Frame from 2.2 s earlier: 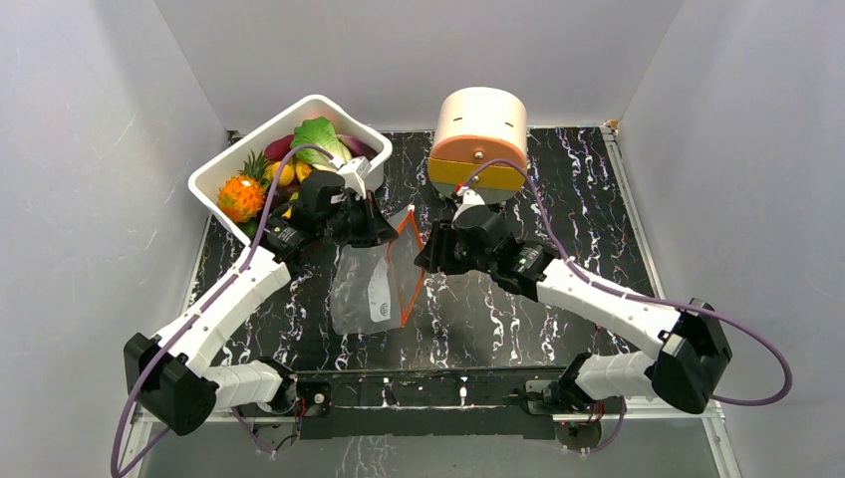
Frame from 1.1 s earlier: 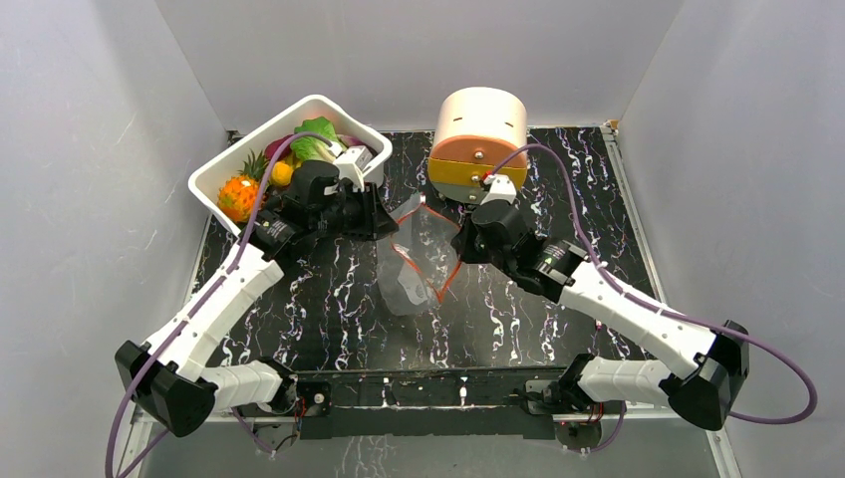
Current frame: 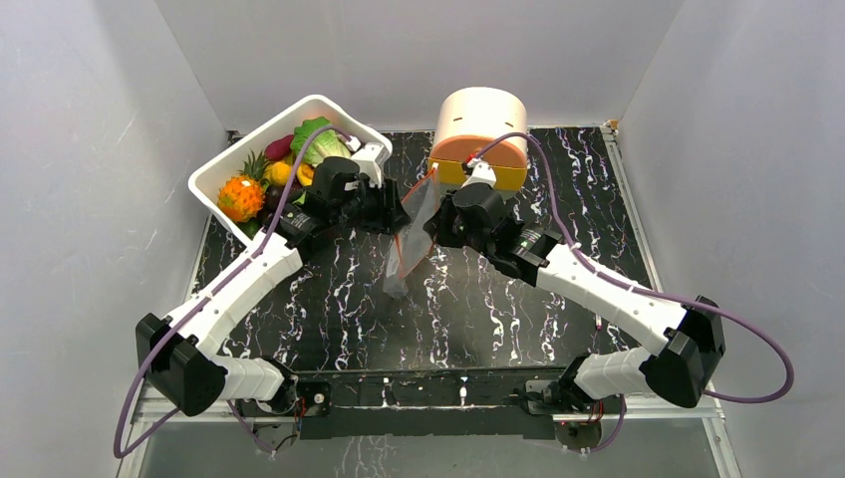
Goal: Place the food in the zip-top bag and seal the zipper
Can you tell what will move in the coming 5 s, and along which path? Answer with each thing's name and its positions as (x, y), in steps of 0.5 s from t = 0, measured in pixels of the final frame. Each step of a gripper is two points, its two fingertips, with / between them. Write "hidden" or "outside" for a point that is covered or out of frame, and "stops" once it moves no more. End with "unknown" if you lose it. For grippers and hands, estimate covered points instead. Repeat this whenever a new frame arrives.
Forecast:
clear zip-top bag with orange zipper: (415, 232) (439, 225) (454, 235) (484, 237) (504, 246) (488, 257) (468, 251) (464, 251) (461, 251) (456, 253) (454, 256)
robot's left gripper: (398, 217)/(410, 220) (397, 221)/(397, 221) (409, 243)/(426, 245) (393, 230)/(422, 233) (354, 204)/(390, 203) (319, 197)/(350, 190) (294, 177)/(324, 162) (297, 159)/(326, 140) (309, 165)/(335, 146) (322, 160)/(335, 151) (317, 158)/(331, 150)
robot's right gripper: (427, 225)/(427, 225) (474, 211)/(474, 211) (475, 235)/(475, 235) (502, 232)/(502, 232) (508, 229)/(508, 229) (458, 238)/(458, 238) (448, 236)/(448, 236) (447, 239)/(447, 239) (441, 242)/(441, 242) (437, 244)/(437, 244) (437, 248)/(437, 248)

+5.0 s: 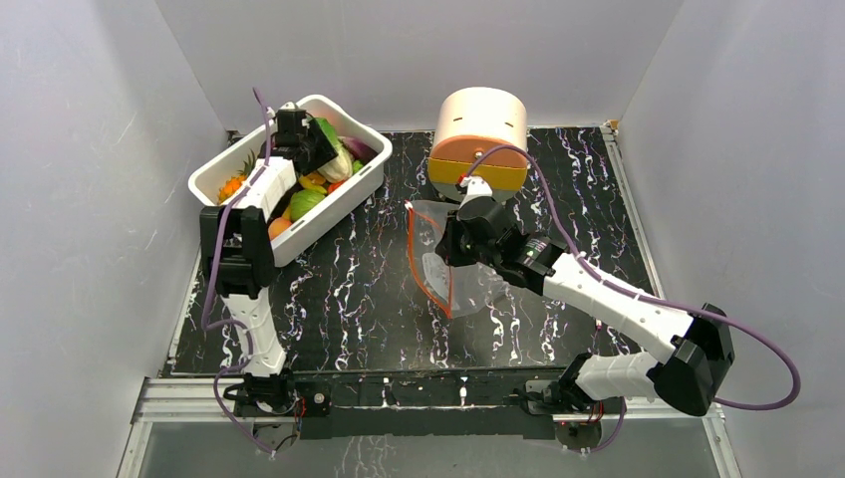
clear zip-top bag with orange zipper: (454, 256) (444, 259) (423, 261) (401, 260) (387, 255) (382, 250) (399, 241) (417, 235) (442, 237) (466, 239) (477, 242)
green lettuce head: (323, 147) (321, 148) (344, 155) (366, 174) (375, 186) (374, 188) (364, 195) (360, 203) (378, 231) (396, 259) (405, 279)
robot's left gripper: (321, 161)/(334, 153) (311, 153)/(325, 146) (323, 168)/(336, 162) (341, 173)/(353, 171) (352, 172)/(358, 171) (350, 172)/(357, 172) (340, 184)/(352, 184) (332, 184)/(344, 184) (333, 182)/(341, 180) (366, 220)/(374, 217) (380, 267)/(397, 261)
robot's right gripper: (438, 248)/(438, 248) (433, 245)/(433, 245) (419, 246)/(419, 246) (397, 239)/(397, 239) (379, 224)/(379, 224) (382, 219)/(382, 219) (397, 208)/(397, 208) (403, 209)/(403, 209) (411, 225)/(411, 225) (481, 222)/(481, 222) (487, 232)/(487, 232)

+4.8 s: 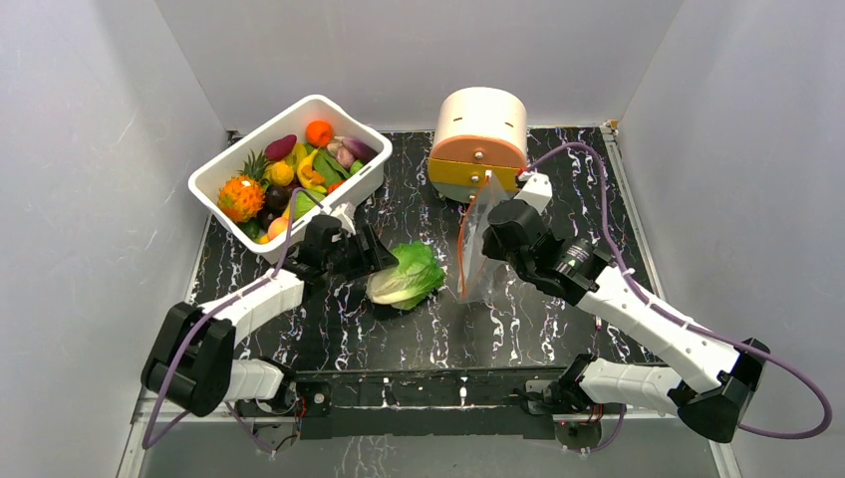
clear zip-top bag with orange zipper: (482, 240) (468, 246) (458, 254) (452, 254) (456, 253) (477, 244) (499, 235) (507, 232) (509, 234) (502, 239) (500, 247)
robot's left gripper: (379, 268)/(397, 262) (378, 239)/(400, 236) (402, 238)/(419, 236) (410, 235)/(421, 234) (415, 238)/(415, 238) (416, 236)/(416, 236) (404, 241)/(418, 247) (399, 252)/(415, 274) (410, 264)/(424, 290) (411, 275)/(422, 296) (408, 273)/(412, 279)
robot's right gripper: (487, 234)/(487, 234) (459, 237)/(459, 237) (435, 238)/(435, 238) (433, 237)/(433, 237) (447, 232)/(447, 232) (486, 218)/(486, 218) (483, 228)/(483, 228) (515, 210)/(515, 210) (520, 214)/(520, 214) (520, 216)/(520, 216) (506, 226)/(506, 226)

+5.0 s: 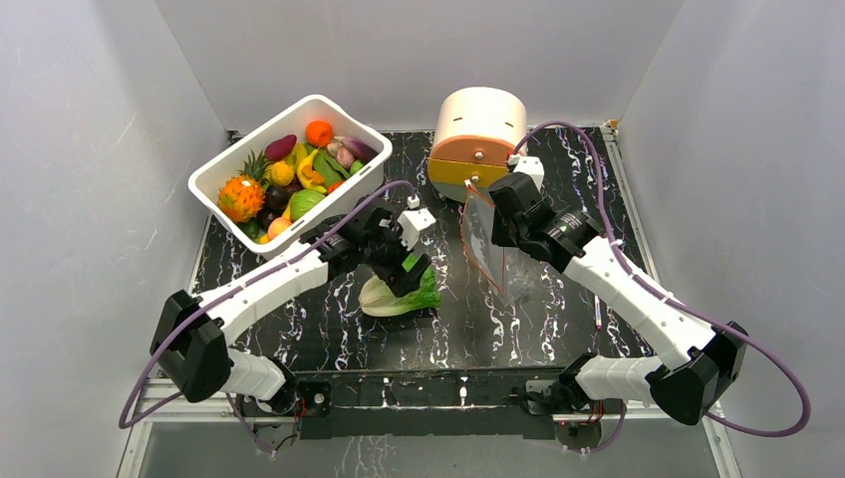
clear zip-top bag with orange zipper: (500, 247) (503, 247) (506, 251) (492, 256) (461, 255) (425, 255) (417, 262) (416, 264) (427, 264) (435, 255) (439, 240)
green lettuce head: (400, 288) (400, 284) (397, 281) (402, 248) (404, 199) (414, 190) (403, 177) (401, 179) (402, 191) (397, 198) (377, 191)
robot's left gripper: (400, 259)/(420, 288) (398, 272)/(416, 301) (399, 275)/(408, 287) (401, 241)/(412, 249) (405, 194)/(414, 198) (411, 192)/(418, 195) (400, 183)/(405, 186) (404, 187)/(410, 192) (400, 200)/(408, 205) (393, 202)/(401, 205) (378, 197)/(382, 196)
robot's right gripper: (500, 230)/(500, 230) (501, 230)/(501, 230) (504, 235)/(504, 235) (476, 239)/(476, 239) (444, 235)/(444, 235) (424, 224)/(424, 224) (417, 226)/(417, 226) (416, 230)/(416, 230) (421, 229)/(421, 229) (418, 214)/(418, 214) (407, 205)/(407, 205)

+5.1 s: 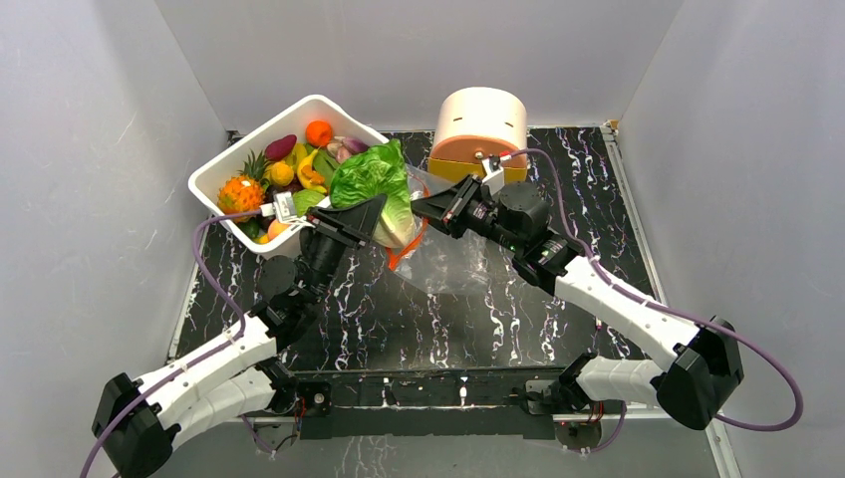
clear zip-top bag with orange zipper: (440, 238) (435, 241) (430, 249) (434, 266) (433, 288) (420, 307) (428, 299) (440, 280) (439, 285) (455, 292) (426, 275)
green lettuce head: (374, 190) (373, 194) (376, 200) (381, 211) (381, 225) (378, 237) (377, 234) (377, 225) (373, 232) (368, 249) (362, 233)
robot's left gripper: (380, 196)/(384, 196) (378, 198)/(384, 198) (377, 202)/(385, 201) (372, 219)/(382, 218) (394, 239)/(402, 239) (370, 241)/(376, 240) (381, 228)/(384, 226) (380, 224)/(385, 223) (365, 231)/(373, 229) (363, 247)/(372, 245) (370, 241)/(378, 239)
robot's right gripper: (408, 205)/(408, 205) (402, 208)/(402, 208) (401, 215)/(401, 215) (401, 217)/(401, 217) (395, 218)/(395, 218) (409, 242)/(409, 242) (409, 244)/(409, 244) (405, 242)/(405, 242) (400, 237)/(400, 237) (426, 253)/(426, 253) (432, 256)/(432, 256)

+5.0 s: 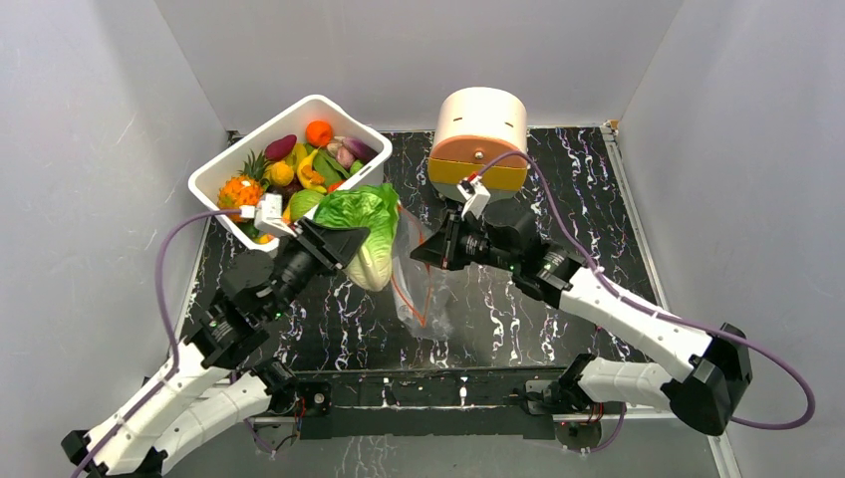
clear zip-top bag with orange zipper: (425, 275) (439, 282) (427, 283) (425, 289) (445, 294) (448, 290) (438, 296) (433, 303) (429, 296) (428, 281) (430, 280)
green lettuce head: (362, 232) (371, 239) (401, 229) (409, 220) (408, 232) (397, 231) (389, 226) (388, 224) (383, 222) stops
robot's left gripper: (361, 231)/(368, 229) (372, 236)/(378, 235) (400, 228)/(406, 228) (417, 217)/(422, 217) (400, 230)/(409, 229) (392, 229)/(400, 226) (387, 225)/(392, 220) (384, 219)/(390, 217) (379, 224)/(383, 221) stops
robot's right gripper: (413, 253)/(413, 253) (462, 281)/(462, 281) (437, 261)/(437, 261) (427, 255)/(427, 255) (435, 255)/(435, 255) (426, 246)/(426, 246) (415, 255)/(415, 255) (420, 251)/(420, 251) (421, 229)/(421, 229) (410, 232)/(410, 232) (404, 229)/(404, 229)

